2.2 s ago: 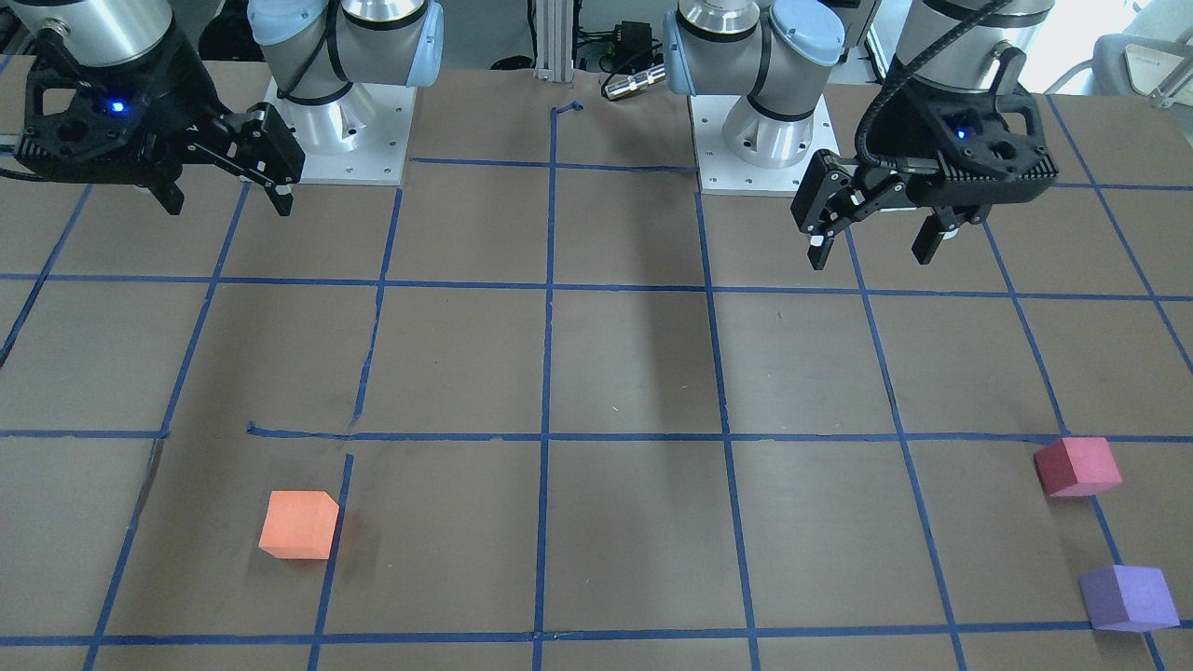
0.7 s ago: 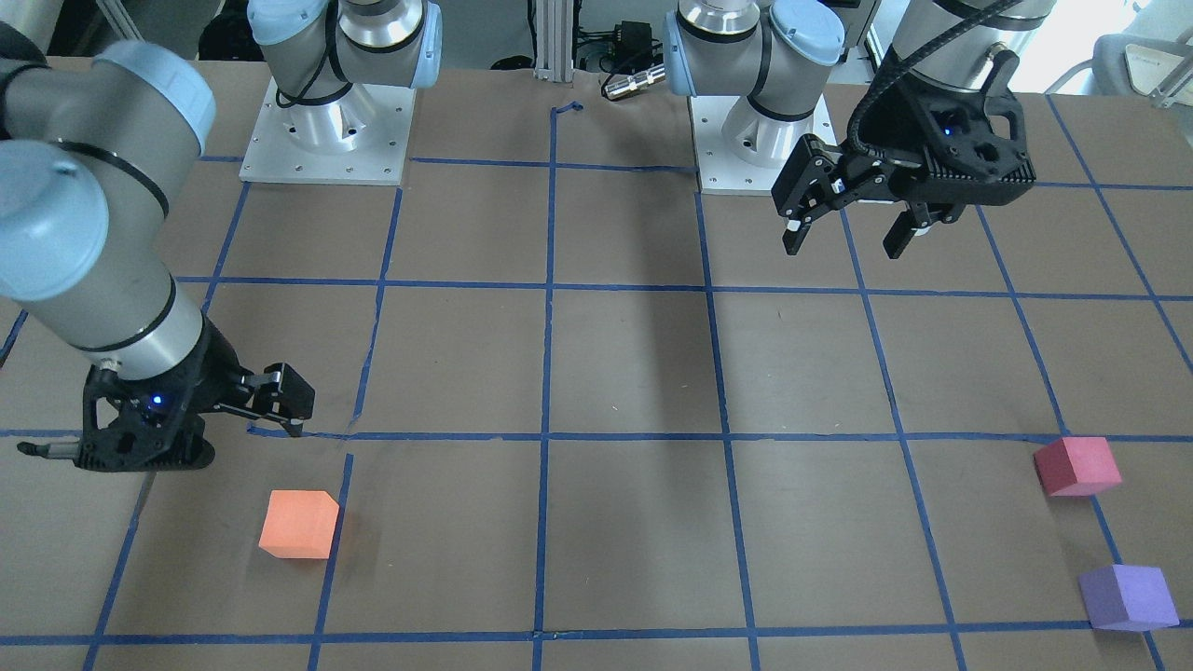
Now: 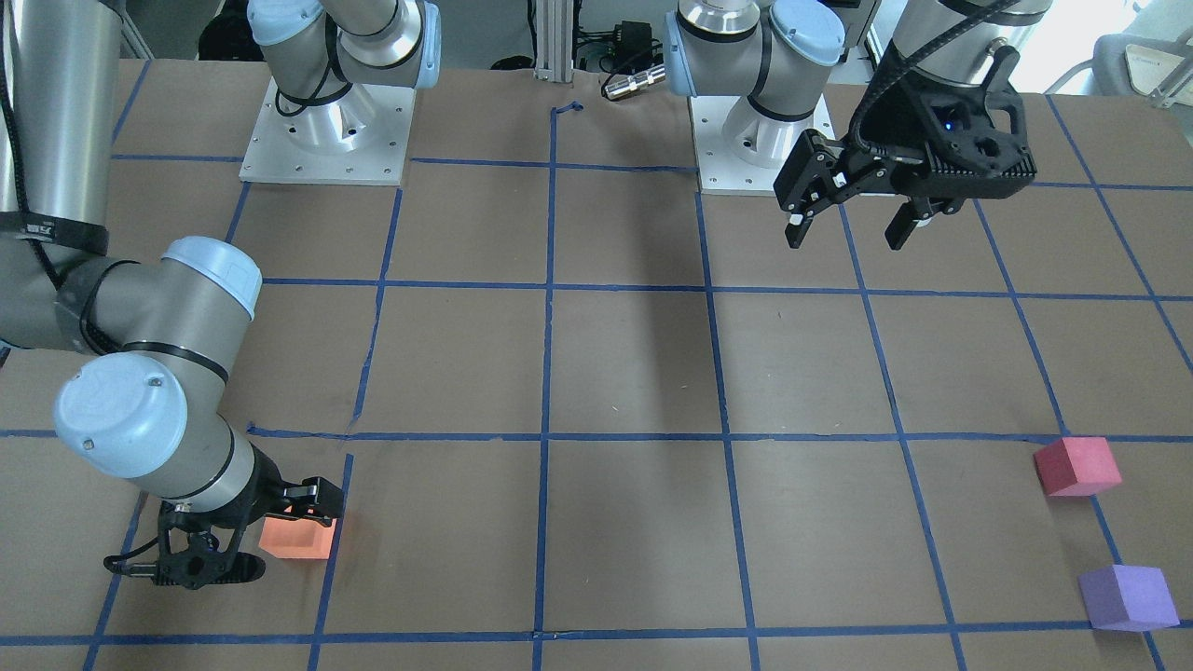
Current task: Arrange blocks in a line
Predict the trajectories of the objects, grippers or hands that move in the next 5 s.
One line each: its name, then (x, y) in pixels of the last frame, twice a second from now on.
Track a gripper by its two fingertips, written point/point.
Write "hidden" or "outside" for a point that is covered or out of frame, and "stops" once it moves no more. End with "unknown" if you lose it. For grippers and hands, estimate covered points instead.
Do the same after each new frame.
orange block: (298, 524) (306, 521) (313, 519) (386, 515) (475, 512) (565, 508) (581, 510) (572, 514) stops
robot's left gripper: (885, 244)/(795, 243) (884, 243)/(794, 242) (883, 244)/(793, 243) (882, 244)/(792, 243) (882, 244)/(792, 243) (880, 241)/(791, 240) (880, 243)/(790, 243) (880, 245)/(790, 244) (880, 245)/(791, 244) (879, 253)/(790, 252) (867, 348)/(780, 349)
robot's right gripper: (327, 517)/(249, 520) (336, 525)/(264, 528) (332, 522)/(285, 524) (452, 497)/(403, 501) (581, 486)/(536, 489) (611, 500)/(568, 502) (602, 508)/(559, 511) (590, 515)/(547, 517) (598, 510)/(544, 513) (603, 509)/(525, 514) (455, 465)/(360, 469)

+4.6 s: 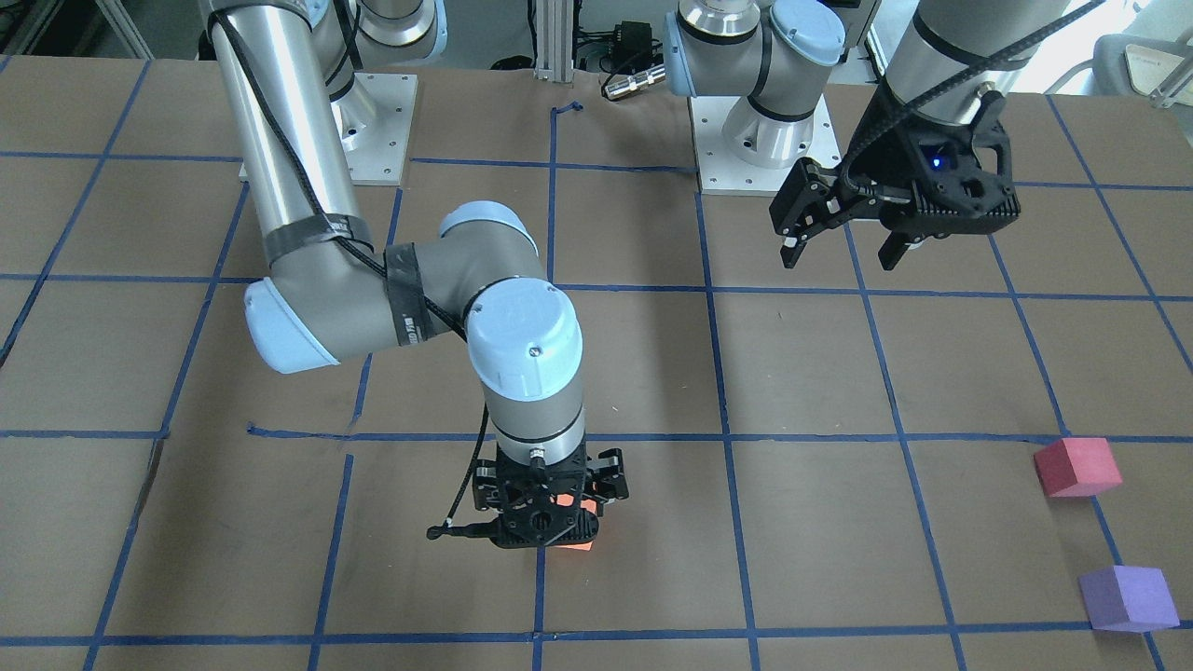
orange block: (570, 514) (570, 514) (570, 514) (570, 514) (570, 514) (574, 516) (629, 525) (855, 538) (1050, 544) (1097, 538) (1118, 536)
robot's left gripper: (879, 257)/(790, 256) (859, 364)/(773, 364) (752, 473)/(670, 477) (646, 513)/(568, 520) (606, 511)/(532, 514) (603, 513)/(533, 514) (624, 530)/(582, 530) (832, 563)/(789, 569) (1045, 540)/(1000, 548) (1174, 526)/(1128, 537) (1191, 515)/(1152, 523)
robot's right gripper: (593, 506)/(514, 511) (427, 450)/(330, 454) (304, 277)/(197, 280) (292, 247)/(187, 246) (290, 243)/(185, 242) stops

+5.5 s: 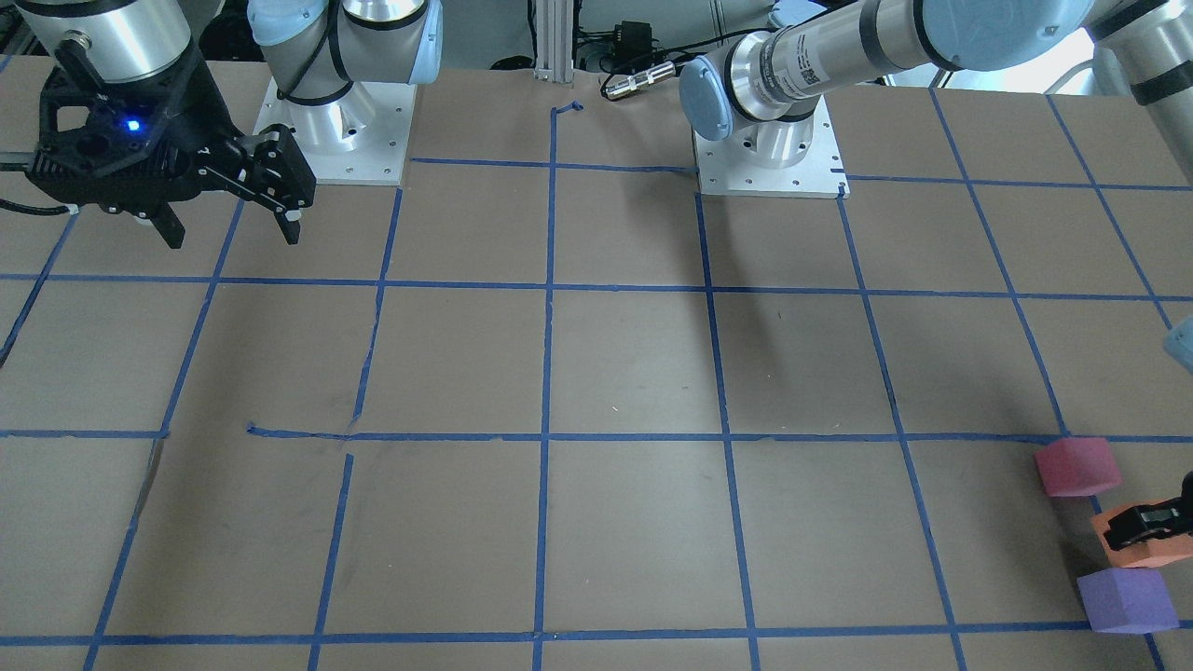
orange block: (1139, 535) (1127, 534) (1115, 534) stops
robot's left gripper: (1155, 535)/(1119, 540) (1127, 532)/(1091, 533) (1112, 534)/(1076, 533) (1107, 538)/(1072, 538) (1134, 543)/(1070, 542) (1176, 526)/(1103, 521) (1175, 418)/(1093, 407) (1130, 287)/(1047, 281) (1062, 280)/(978, 287) (911, 263)/(819, 273) (857, 254)/(762, 256)

